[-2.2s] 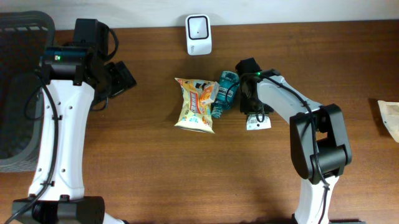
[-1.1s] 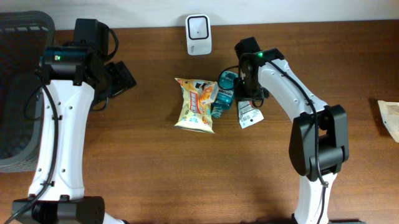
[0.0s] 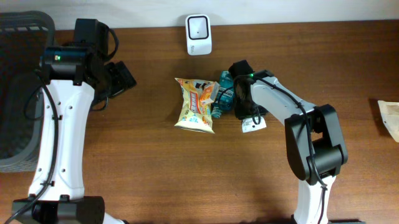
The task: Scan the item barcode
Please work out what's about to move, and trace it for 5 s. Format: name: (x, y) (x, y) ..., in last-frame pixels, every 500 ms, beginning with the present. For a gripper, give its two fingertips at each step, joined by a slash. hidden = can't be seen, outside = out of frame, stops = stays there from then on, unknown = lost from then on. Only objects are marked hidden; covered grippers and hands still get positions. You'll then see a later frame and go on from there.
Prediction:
small white packet: (252, 117) (251, 123) (250, 122) (242, 97) (231, 69) (202, 37) (208, 32) (297, 53) hidden (394, 96) (394, 90)
robot's right gripper: (246, 116)/(257, 114) (245, 113)/(254, 112) (247, 111)/(250, 111) (248, 108)/(248, 108) (226, 59)/(226, 59) (201, 20)/(201, 20) (205, 22)/(206, 22) (302, 37)/(302, 37) outside outside outside

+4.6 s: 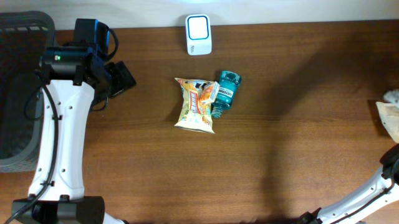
small white packet: (394, 96) (393, 88) stops
small orange box: (209, 93) (209, 93) (209, 93) (209, 93) (209, 94) (211, 95) (212, 96) (209, 93) (215, 80) (226, 64) (225, 54)
robot's right gripper: outside outside (273, 49)/(296, 59) (209, 77)/(232, 78) (205, 90)/(222, 92) (215, 87)/(226, 90) (215, 90)/(221, 92) (218, 92)/(218, 92) (227, 75)/(227, 75) (232, 60)/(232, 60) (232, 50)/(232, 50)

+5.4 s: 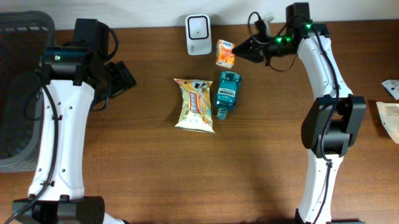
small orange box: (225, 54) (228, 48) (232, 46) (233, 45) (234, 46) (235, 46) (230, 36) (215, 16) (203, 7) hidden hidden
robot's right gripper: (234, 52)/(234, 52) (231, 31)/(231, 31) (229, 21)/(244, 21) (236, 40)/(256, 43) (229, 39)/(246, 40) (235, 43)/(240, 44) (237, 39)/(237, 39) (204, 18)/(204, 18) (217, 20)/(218, 20) (333, 21)/(333, 21) outside

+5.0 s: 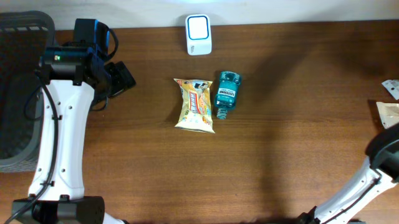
teal mouthwash bottle: (227, 93) (227, 93) (227, 93) (227, 93) (227, 93) (227, 93) (227, 93) (228, 93) (229, 93) (224, 74) (208, 37)
robot's right gripper: outside outside outside (287, 46)/(311, 61) (223, 75)/(250, 79) (217, 90)/(242, 93) (219, 89)/(240, 91) (221, 92)/(240, 94) (222, 92)/(238, 94) (219, 77)/(234, 78) (206, 28)/(221, 29)

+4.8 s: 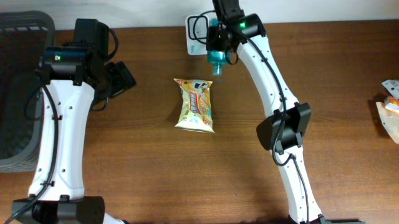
teal mouthwash bottle: (217, 47) (195, 24) (198, 34) (268, 27) (321, 59) (374, 91) (397, 103) stops
robot's right gripper: (211, 42)/(226, 44) (190, 19)/(205, 20) (194, 30)/(209, 31) (271, 20)/(286, 26) outside outside outside (325, 53)/(349, 75) (208, 93)/(233, 94) (192, 116)/(193, 116) (213, 127)/(213, 127)

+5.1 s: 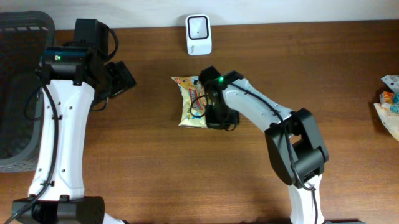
yellow snack bag: (195, 102) (195, 102) (195, 105) (198, 108) (199, 114) (199, 119) (203, 120) (215, 122) stops
robot's left gripper: (93, 103)/(125, 84) (93, 103)/(125, 84) (93, 103)/(125, 84) (93, 103)/(125, 84) (93, 103)/(125, 84) (93, 103)/(125, 84) (93, 103)/(125, 84) (93, 103)/(125, 84) (93, 103)/(125, 84) (113, 98)/(137, 82) (185, 122)/(185, 122)
robot's right gripper: (222, 127)/(222, 127) (202, 95)/(202, 95) (198, 116)/(198, 116) (222, 91)/(222, 91) (194, 100)/(194, 100) (197, 108)/(197, 108) (195, 130)/(195, 130) (235, 114)/(235, 114) (236, 98)/(236, 98) (265, 81)/(295, 85) (269, 82)/(269, 82)

